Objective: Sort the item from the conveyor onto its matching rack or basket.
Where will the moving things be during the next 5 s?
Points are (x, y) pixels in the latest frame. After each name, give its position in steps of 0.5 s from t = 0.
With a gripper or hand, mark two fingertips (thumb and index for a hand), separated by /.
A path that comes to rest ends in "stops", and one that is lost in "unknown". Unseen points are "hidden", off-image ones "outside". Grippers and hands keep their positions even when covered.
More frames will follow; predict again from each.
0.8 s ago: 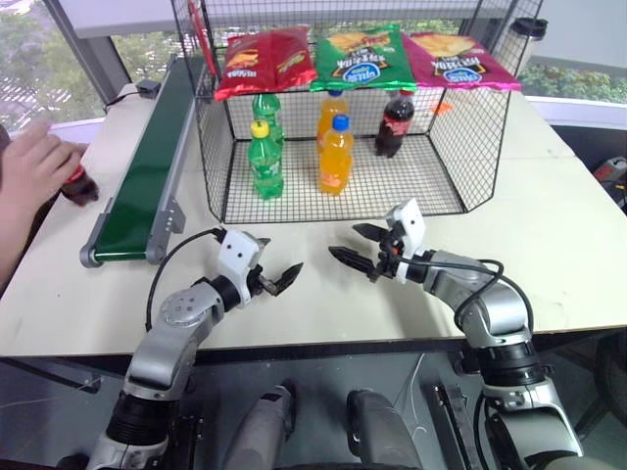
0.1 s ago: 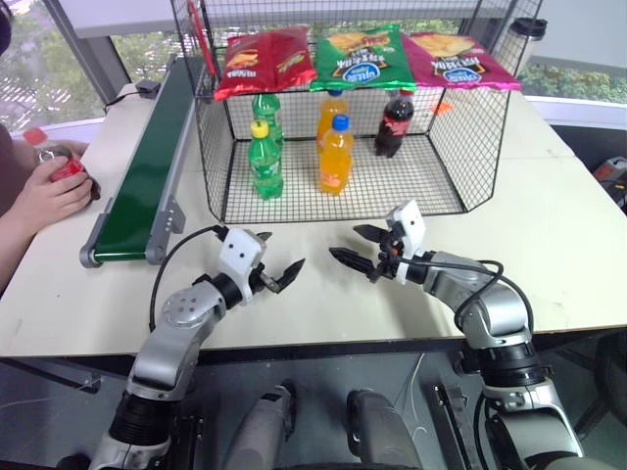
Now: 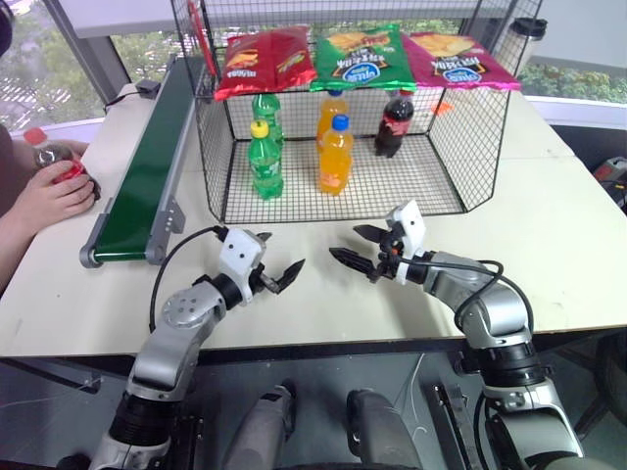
cola bottle with red cap: (65, 168) (65, 168) (129, 47) (144, 74) (146, 98) (134, 123) (116, 156) (101, 196) (206, 184) (302, 218) (347, 229)
left gripper: (272, 233)/(305, 258) (272, 235)/(305, 260) (272, 235)/(305, 260) (263, 223)/(297, 250) (190, 217)/(236, 234) (114, 219)/(166, 224) (91, 215)/(141, 213) (96, 214)/(145, 213) (197, 196)/(242, 206) (300, 230)/(325, 249) (329, 244)/(348, 268)
right gripper: (329, 249)/(353, 227) (330, 248)/(354, 227) (330, 248)/(354, 227) (327, 251)/(349, 225) (310, 253)/(327, 216) (299, 258)/(313, 215) (300, 260)/(315, 218) (301, 259)/(318, 218) (299, 251)/(316, 210) (306, 241)/(325, 199) (320, 223)/(340, 186)
human hand: (72, 164)/(88, 177) (78, 169)/(92, 181) (116, 48)/(149, 45) outside outside outside outside outside outside outside outside

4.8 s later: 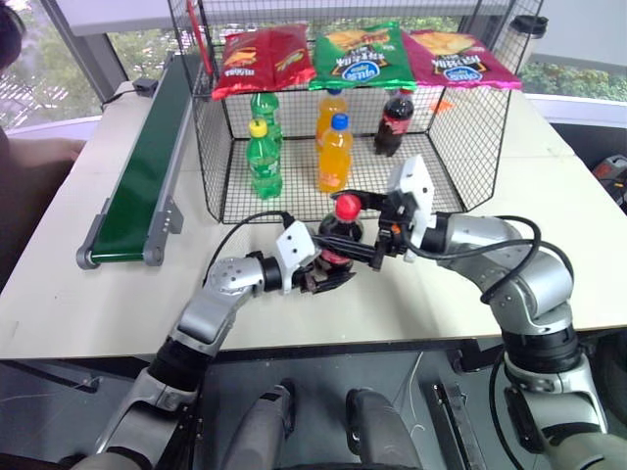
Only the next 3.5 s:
cola bottle with red cap: (339, 238) (358, 216) (377, 193) (393, 176) (392, 165) stops
left gripper: (340, 249)/(357, 272) (313, 238)/(336, 262) (286, 227)/(315, 253) (266, 214)/(301, 238) (271, 216)/(308, 237) (272, 219)/(309, 240) stops
right gripper: (312, 236)/(331, 195) (332, 203)/(354, 172) (353, 170)/(376, 149) (372, 145)/(397, 131) (381, 140)/(404, 125) (378, 170)/(403, 151) (376, 200)/(403, 176) (362, 239)/(386, 212)

